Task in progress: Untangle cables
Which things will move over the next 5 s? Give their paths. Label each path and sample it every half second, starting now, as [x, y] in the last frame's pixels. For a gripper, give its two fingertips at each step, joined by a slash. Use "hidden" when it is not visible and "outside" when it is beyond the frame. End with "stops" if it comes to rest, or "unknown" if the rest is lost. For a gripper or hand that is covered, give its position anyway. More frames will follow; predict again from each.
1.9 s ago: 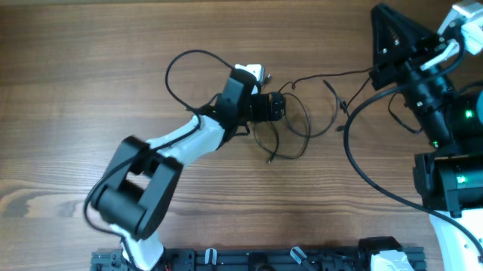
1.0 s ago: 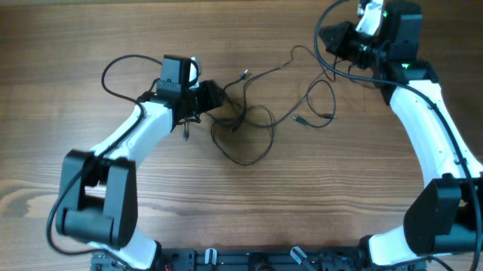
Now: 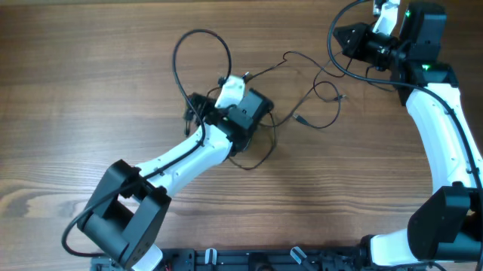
thin black cable: [317, 89] [317, 89] [362, 101] [408, 114] [440, 123] [422, 118] [357, 103] [345, 105] [353, 109] [361, 110] [361, 110]
thick black cable: [253, 128] [253, 128] [243, 123] [233, 117] [226, 113] [234, 113] [237, 115] stops
black cable with silver plug: [223, 105] [223, 105] [200, 109] [176, 113] [159, 117] [168, 119] stops
robot's left gripper: [190, 99]/[221, 110] [258, 113]/[272, 141] [271, 117]/[271, 119] [218, 121]/[218, 121] [208, 116]/[210, 118] [231, 121]/[233, 123] [233, 122]/[233, 122] [230, 121]/[232, 122] stops
robot's right gripper: [335, 32]/[335, 32] [334, 38]/[334, 38] [333, 42]/[334, 42] outside outside outside [330, 70]/[330, 70] [325, 111]/[350, 120] [371, 65]/[407, 83] [375, 121]/[410, 133] [381, 128]/[416, 142]

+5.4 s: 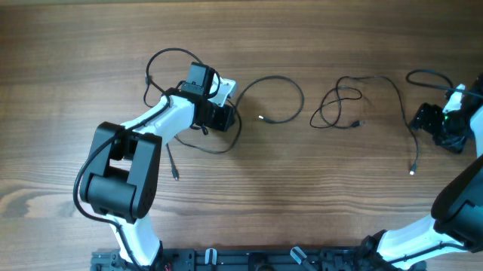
thin black cable: [361, 110] [355, 104] [346, 96] [346, 100] [348, 102] [406, 88] hidden hidden hidden hidden hidden
robot's left gripper: [229, 120]/[234, 122] [229, 119]/[235, 121] [229, 118]/[235, 120] [229, 117]/[235, 120] [229, 117]/[235, 120] [229, 117]/[235, 120] [229, 117]/[236, 119] [227, 116]/[242, 120] [180, 64]/[215, 67] [107, 108]/[134, 82] [153, 126]/[174, 102]
robot's right gripper: [410, 125]/[438, 141] [394, 146]/[394, 147] [351, 79]/[352, 79] [334, 99]/[342, 101] [320, 106]/[340, 108] [382, 91]/[382, 91] outside outside [304, 64]/[334, 74] [199, 142]/[212, 119] [222, 76]/[222, 76]

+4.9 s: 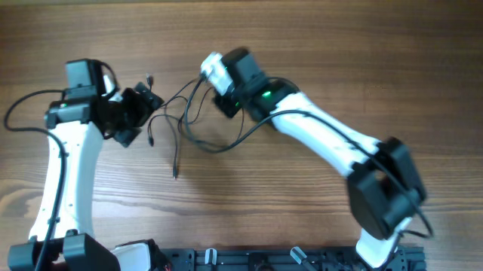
thick black cable: [235, 110] [273, 91] [310, 73] [345, 76] [379, 111] [351, 102] [360, 124] [342, 141] [348, 128] [342, 142] [335, 148]
black cable with silver plug: [172, 114] [199, 103] [225, 91] [241, 85] stops
robot's left gripper: [143, 127]/[164, 102] [227, 125]/[249, 103] [217, 134]/[217, 133] [200, 123]/[212, 103] [199, 123]/[215, 96] stops
robot's right gripper: [217, 89]/[218, 88] [231, 50]/[231, 49] outside [332, 57]/[333, 57] [416, 45]/[416, 45] outside [391, 74]/[391, 74] [325, 96]/[325, 96] [371, 29]/[371, 29] [353, 123]/[353, 123] [315, 118]/[346, 130]

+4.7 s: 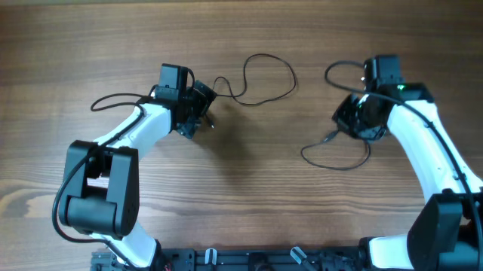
thick black cable: [338, 149] [333, 148] [340, 136] [393, 57] [446, 50] [443, 58] stops
robot's left gripper: [197, 125]/[214, 97] [196, 125]/[214, 98] [196, 125]/[213, 98] [195, 125]/[213, 98] [195, 126]/[212, 98] [195, 126]/[212, 98] [195, 126]/[212, 98] [169, 113]/[187, 86] [103, 107]/[122, 73] [105, 118]/[125, 84] [109, 118]/[129, 84]
robot's right gripper: [339, 127]/[339, 127] [322, 113]/[351, 131] [334, 127]/[338, 132] [415, 24]/[416, 24] [462, 22]/[463, 22] [425, 35]/[448, 56] [386, 19]/[409, 40] [234, 77]/[263, 89] [240, 88]/[258, 108] [241, 85]/[258, 106] [246, 90]/[265, 107]

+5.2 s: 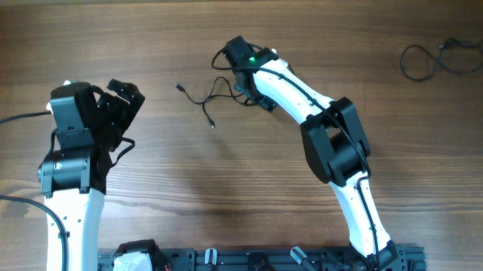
black cable with silver plug: [241, 87] [239, 85] [277, 94] [316, 103] [361, 115] [398, 126] [398, 125] [393, 127] [387, 120] [381, 111] [377, 106]
robot's left gripper: [115, 120]/[135, 87] [117, 123]/[137, 90] [118, 129]/[139, 96] stops
robot's right gripper: [250, 87]/[272, 101] [238, 88]/[267, 92] [261, 106]/[275, 110] [318, 108]/[318, 108] [475, 121]/[476, 122] [405, 115]/[423, 138] [416, 96]/[443, 120] [412, 135]/[413, 136] [393, 135]/[393, 135] [390, 114]/[391, 124] [426, 99]/[432, 106]

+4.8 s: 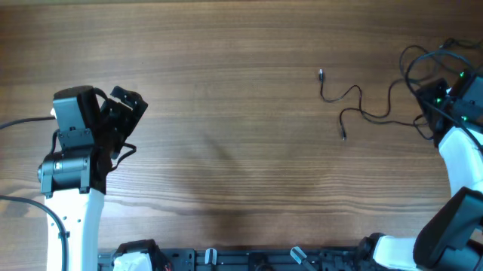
robot's left gripper: [118, 129]/[139, 96] [118, 129]/[139, 96] [118, 129]/[139, 96] [118, 129]/[139, 96] [119, 129]/[139, 96] [118, 129]/[139, 96] [118, 129]/[139, 96] [118, 129]/[139, 96] [115, 129]/[136, 97] [119, 185]/[143, 161] [118, 170]/[143, 155]
robot's right gripper: [427, 88]/[432, 97] [415, 121]/[417, 123] [428, 121]/[436, 132] [413, 110]/[443, 135] [383, 122]/[411, 142] [356, 133]/[389, 129] [344, 140]/[384, 136] [346, 140]/[388, 135] stops

